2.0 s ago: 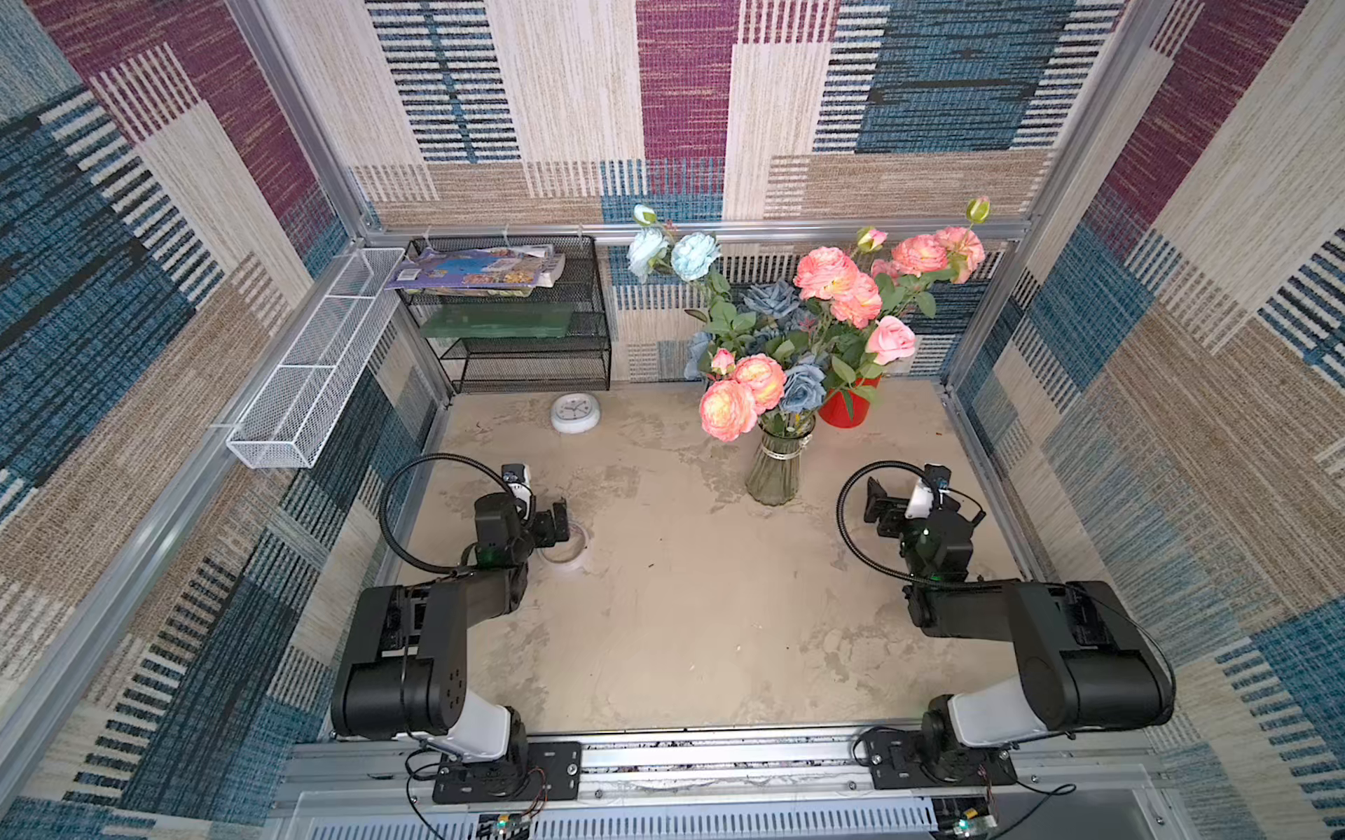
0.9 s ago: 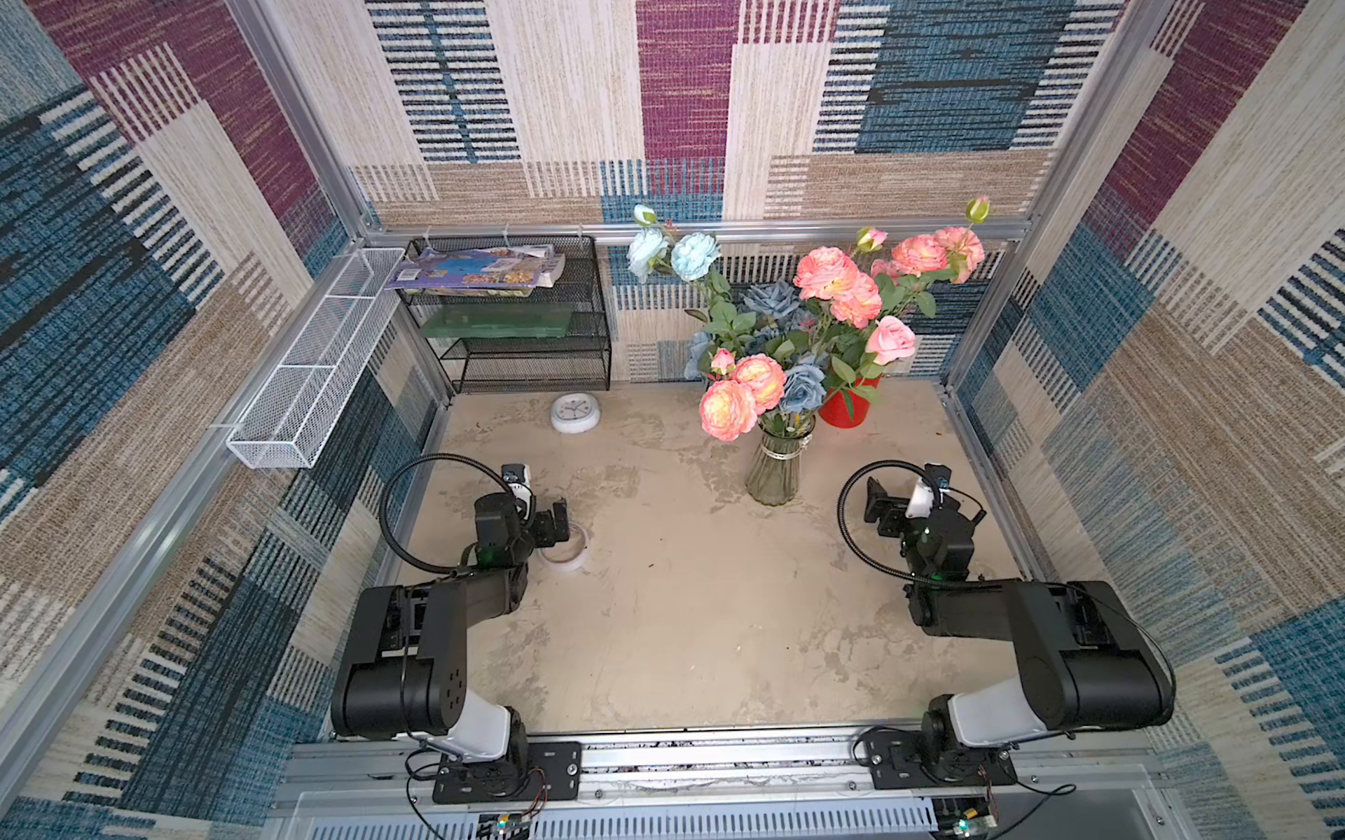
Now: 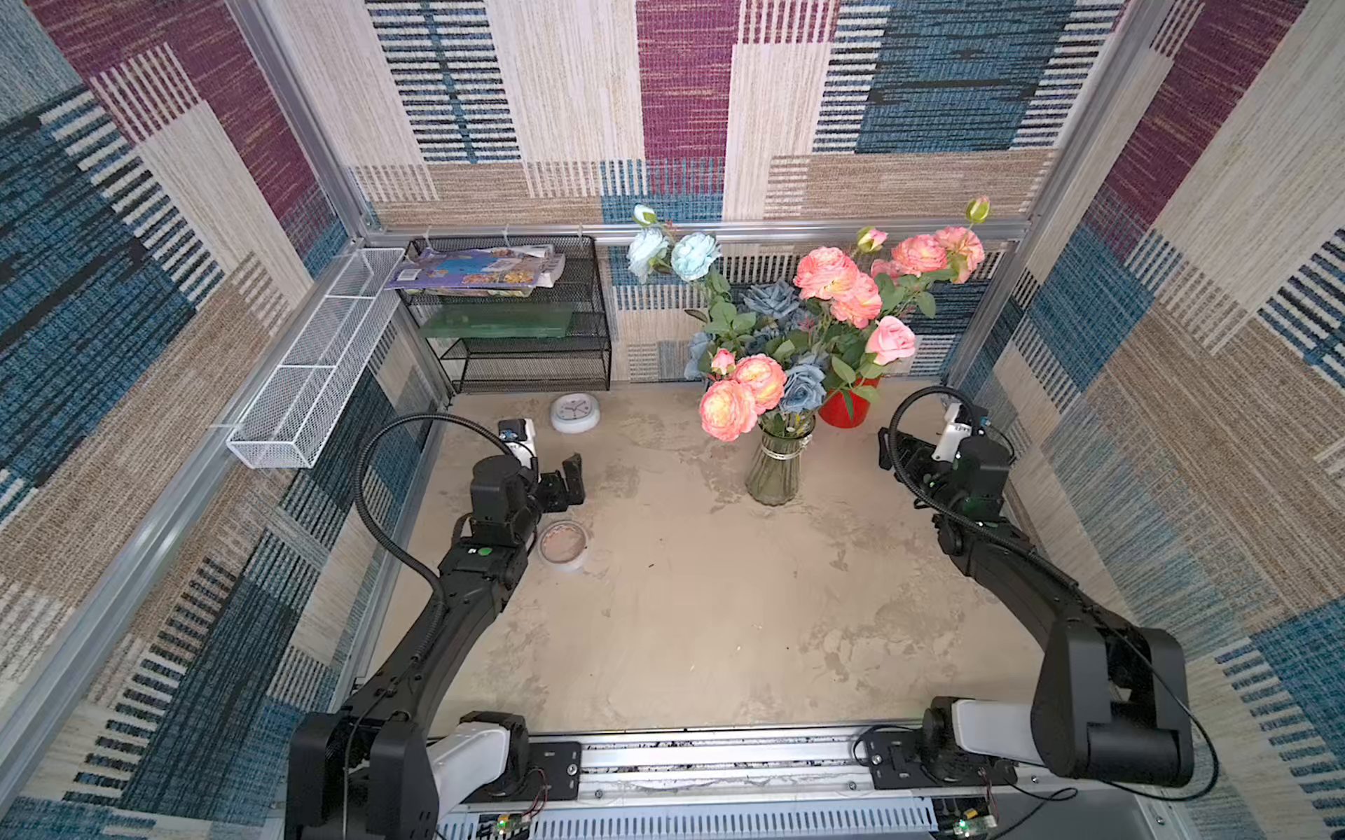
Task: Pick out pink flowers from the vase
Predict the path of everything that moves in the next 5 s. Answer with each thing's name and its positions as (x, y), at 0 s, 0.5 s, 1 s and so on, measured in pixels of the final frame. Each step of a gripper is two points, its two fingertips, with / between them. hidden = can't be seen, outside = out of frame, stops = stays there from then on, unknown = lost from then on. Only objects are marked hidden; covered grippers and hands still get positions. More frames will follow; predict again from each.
peach double rose stem: (746, 401) (746, 401) (746, 401) (751, 398) (753, 384) (757, 347) (711, 269) (652, 209) (711, 281) (740, 301) (751, 323)
robot's left gripper: (523, 464)/(578, 460) (660, 465)/(699, 479) (730, 437)/(758, 451) (754, 411)/(784, 427) (768, 407)/(778, 412) (772, 376)/(776, 378) (755, 317)/(758, 319) (666, 238)/(668, 239) (734, 353)/(735, 354) (764, 381)/(764, 382) (730, 355)/(758, 392)
robot's right gripper: (888, 431)/(932, 448) (916, 416)/(949, 438) (929, 409)/(955, 429) (924, 414)/(951, 435) (925, 415)/(954, 438) (927, 415)/(958, 440) (928, 414)/(960, 439) (841, 394)/(881, 388) (716, 421)/(749, 383) (724, 410)/(725, 409) (736, 417)/(739, 415)

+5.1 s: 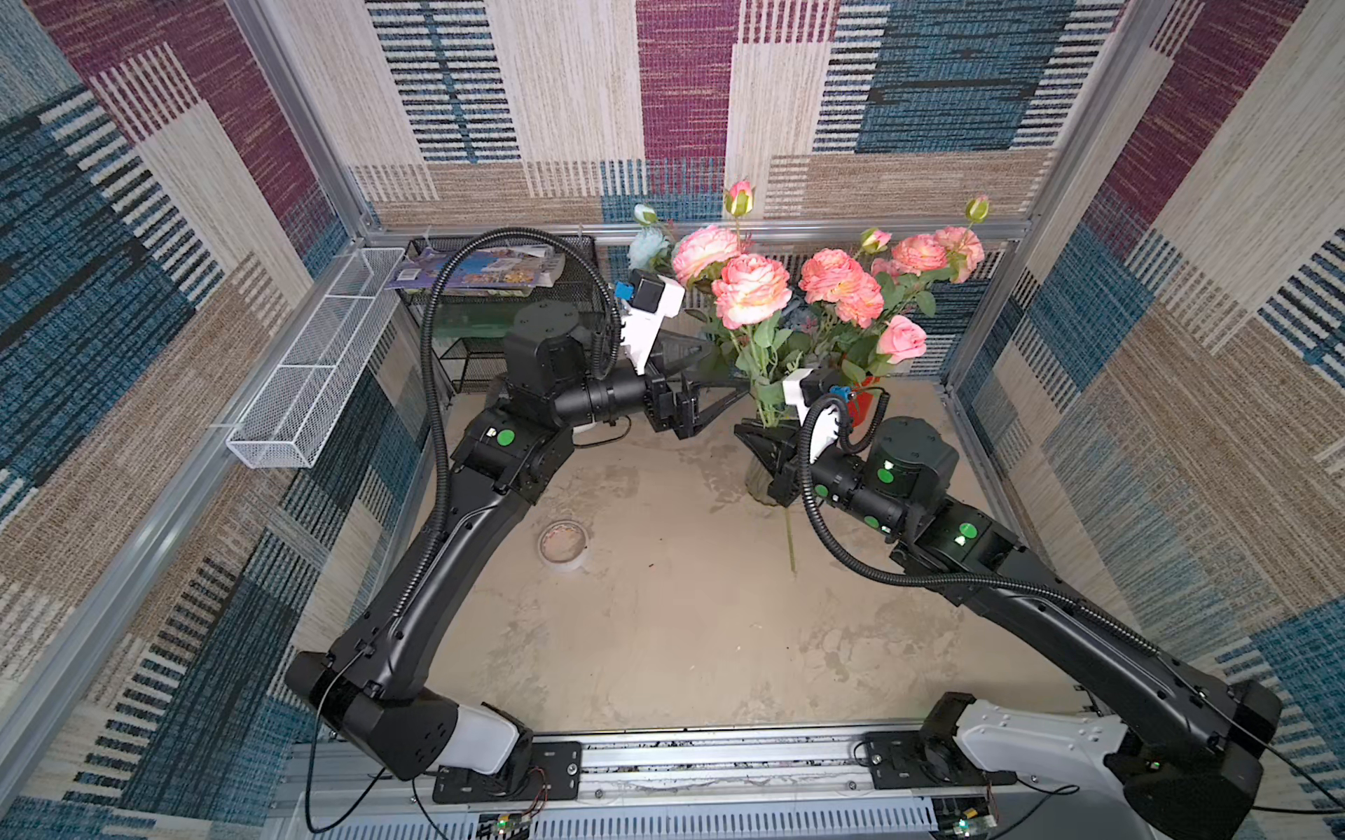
peach double rose stem: (752, 328) (849, 373) (1007, 395) (918, 487) (887, 487) (870, 491) stops
robot's left gripper: (712, 349)/(746, 385) (654, 332)/(704, 357) (655, 336)/(705, 359) (680, 351)/(721, 376) (722, 388)/(764, 423) (760, 422)/(803, 465) (794, 436)/(834, 483) (832, 418)/(869, 461) (827, 388)/(860, 416) (815, 397)/(832, 409) (830, 390)/(834, 392)
robot's right gripper: (740, 425)/(742, 424) (829, 457)/(831, 456) (944, 453)/(946, 454) (888, 527)/(890, 529) (864, 527)/(866, 528) (852, 530)/(858, 533) (846, 515)/(881, 530) (905, 467)/(953, 496) (920, 477)/(968, 508) stops

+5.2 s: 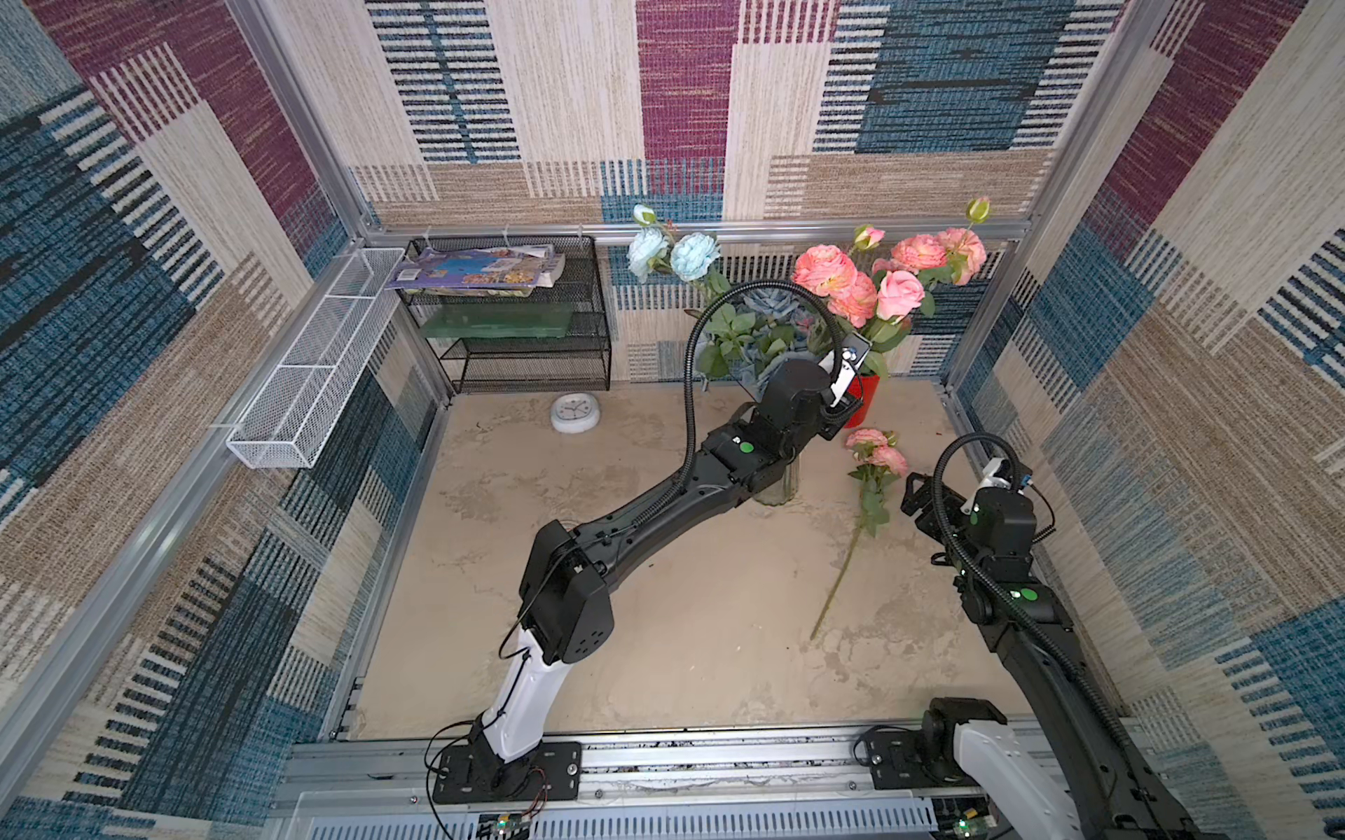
single pale pink rose: (872, 332) (893, 238) (880, 250) (859, 330) (839, 376) (830, 387) (829, 395) (830, 400) (828, 403) (841, 413) (864, 427)
robot's left gripper: (839, 372)/(841, 373) (871, 280)/(873, 281) (881, 284)/(882, 286) (862, 404)/(862, 405) (836, 417)/(836, 418) (833, 431)/(833, 432) (833, 436)/(833, 436) (831, 433)/(832, 434) (837, 431)/(837, 432) (835, 431)/(838, 435) (812, 429)/(827, 447)
robot's right gripper: (916, 479)/(962, 509) (914, 479)/(960, 509) (904, 457)/(948, 482) (885, 443)/(918, 447) (840, 465)/(851, 448) (808, 477)/(818, 468) (800, 471)/(801, 470) (805, 479)/(806, 479) (790, 480)/(802, 472) (793, 474)/(794, 473) (831, 477)/(832, 476)

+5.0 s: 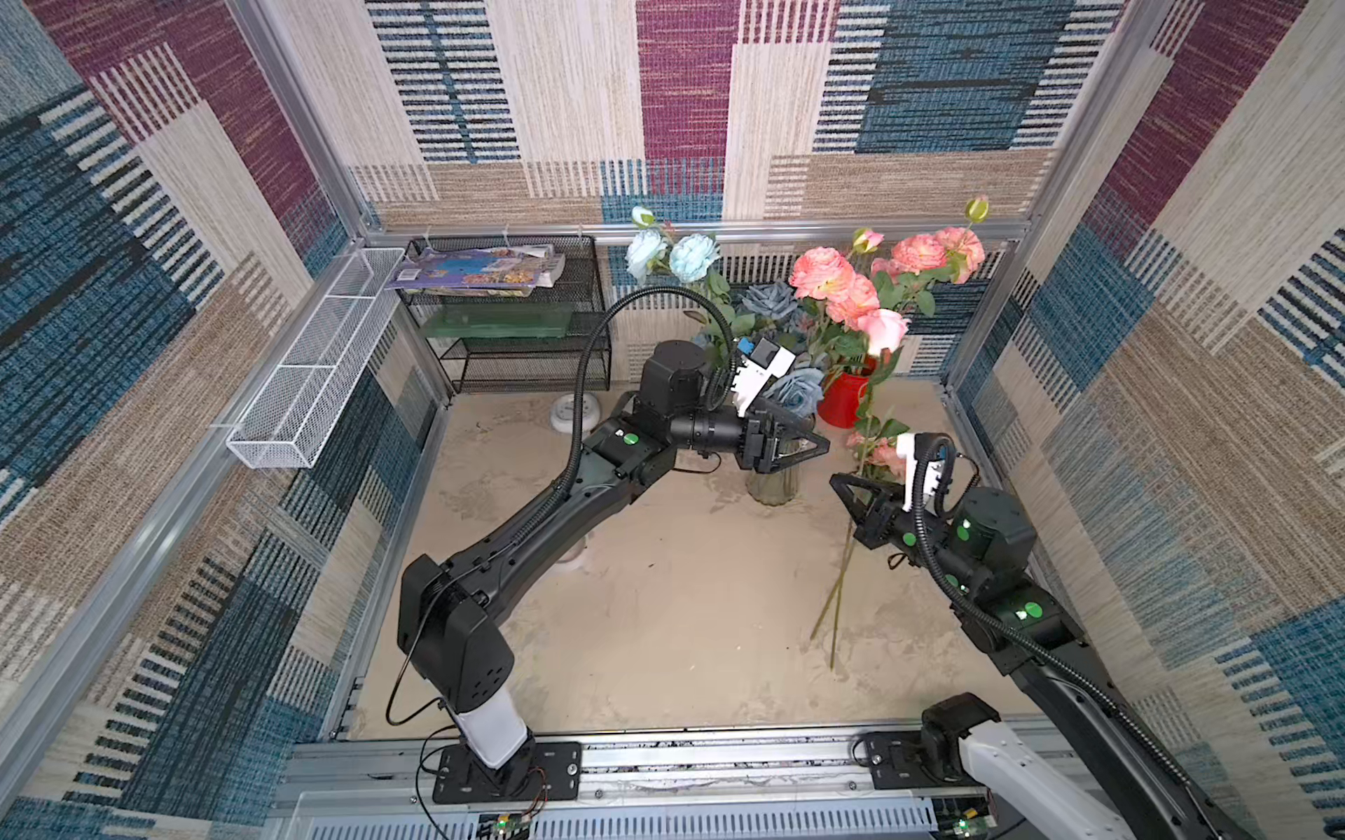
single pale pink rose: (866, 428) (891, 460) (877, 501) (871, 505) stops
robot's left gripper: (811, 430)/(827, 447) (805, 434)/(821, 454) (798, 441)/(814, 462) (795, 446)/(811, 467) (796, 448)/(816, 470) (857, 468)/(879, 499) (856, 406)/(887, 434) (842, 375)/(873, 398) (830, 358)/(859, 376) (841, 369)/(843, 371) (854, 353)/(861, 357)
robot's right gripper: (835, 478)/(836, 478) (878, 495)/(879, 496) (862, 525)/(864, 526) (857, 522)/(863, 527) (860, 497)/(894, 521) (891, 474)/(933, 503) (896, 486)/(940, 510) (895, 492)/(940, 517) (894, 493)/(940, 517) (900, 492)/(946, 517) (905, 494)/(952, 520)

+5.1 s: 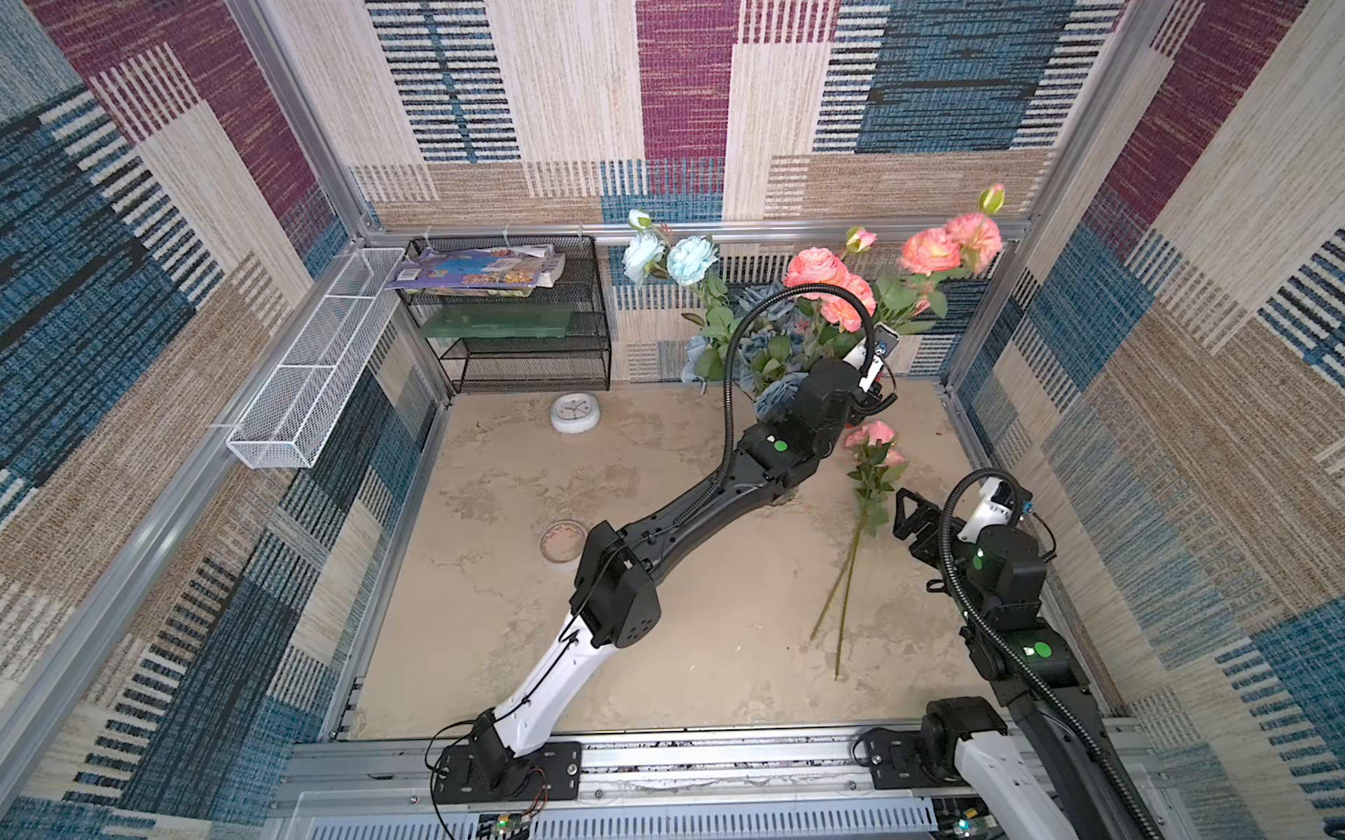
pink flower spray with green bud: (925, 277) (928, 281) (954, 254) (986, 212) (979, 228) (962, 291) (943, 360) (939, 354) (932, 359) (941, 386) (929, 436)
robot's left gripper: (856, 354)/(862, 357) (858, 359)/(860, 360) (880, 334)/(882, 335) (905, 305)/(907, 307) (909, 257)/(910, 259) (873, 400)/(873, 402) (867, 435)/(868, 437) (866, 441)/(866, 442) (853, 425)/(858, 436) (834, 418)/(844, 433) (819, 430)/(830, 447)
robot's right gripper: (905, 494)/(952, 520) (908, 494)/(955, 520) (909, 494)/(956, 520) (911, 491)/(958, 518) (911, 478)/(959, 502) (870, 479)/(905, 473) (842, 488)/(860, 470) (827, 468)/(828, 467) (832, 471)/(834, 470) (863, 476)/(865, 476) (870, 508)/(872, 509)

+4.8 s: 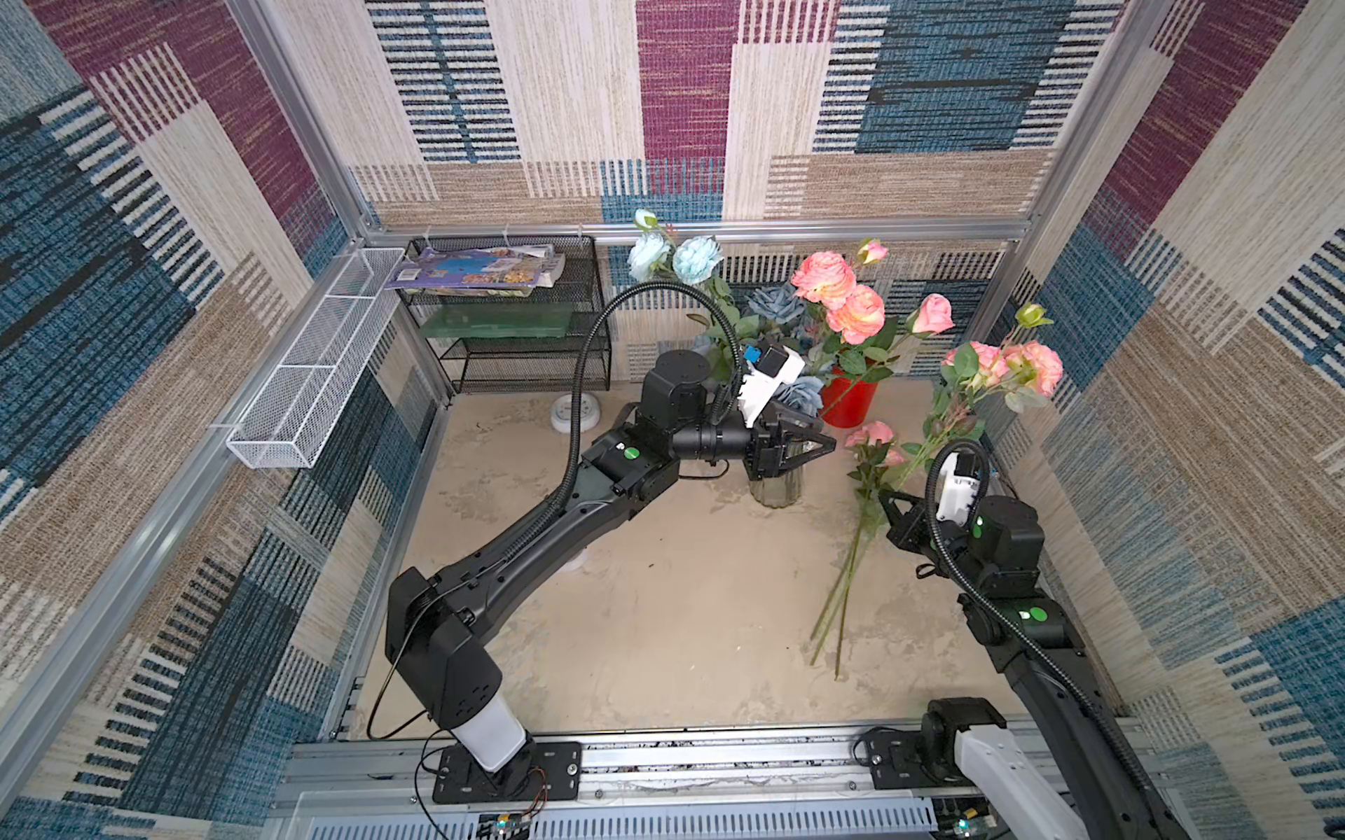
pink flower spray with green bud: (960, 416) (883, 466) (878, 466) (869, 469) stops
coral rose stem with pink bud: (838, 315) (838, 315) (838, 315) (838, 315) (838, 315) (838, 315) (840, 313) (847, 311) (851, 311) (851, 291) (851, 269)
robot's left gripper: (822, 428)/(833, 445) (814, 432)/(825, 450) (802, 439)/(814, 456) (799, 439)/(811, 456) (793, 432)/(811, 453) (786, 352)/(826, 379) (805, 335)/(843, 361) (833, 312)/(860, 334) (842, 328)/(851, 336) (850, 307)/(856, 313) (857, 288)/(860, 291)
robot's right gripper: (884, 494)/(886, 495) (859, 524)/(861, 525) (863, 513)/(865, 514) (840, 499)/(858, 509) (864, 471)/(911, 494) (887, 483)/(937, 505) (884, 489)/(935, 510) (884, 489)/(934, 510) (879, 490)/(929, 511) (881, 486)/(931, 507) (878, 455)/(922, 469)

